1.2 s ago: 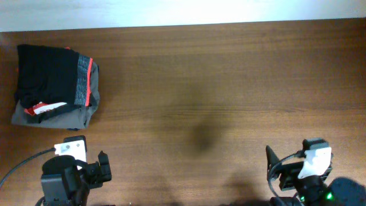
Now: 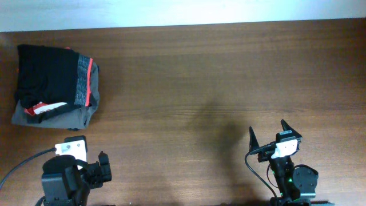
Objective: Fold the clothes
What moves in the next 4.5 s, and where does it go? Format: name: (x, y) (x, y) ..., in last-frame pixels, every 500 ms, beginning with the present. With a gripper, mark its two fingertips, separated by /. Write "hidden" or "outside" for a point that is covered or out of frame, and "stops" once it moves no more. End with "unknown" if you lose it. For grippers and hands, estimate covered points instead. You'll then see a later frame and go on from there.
robot's left gripper: (65, 160)/(101, 153) (65, 160)/(101, 153) (65, 160)/(101, 153) (73, 150)/(107, 144) (86, 128)/(118, 127) (94, 131)/(124, 131) stops

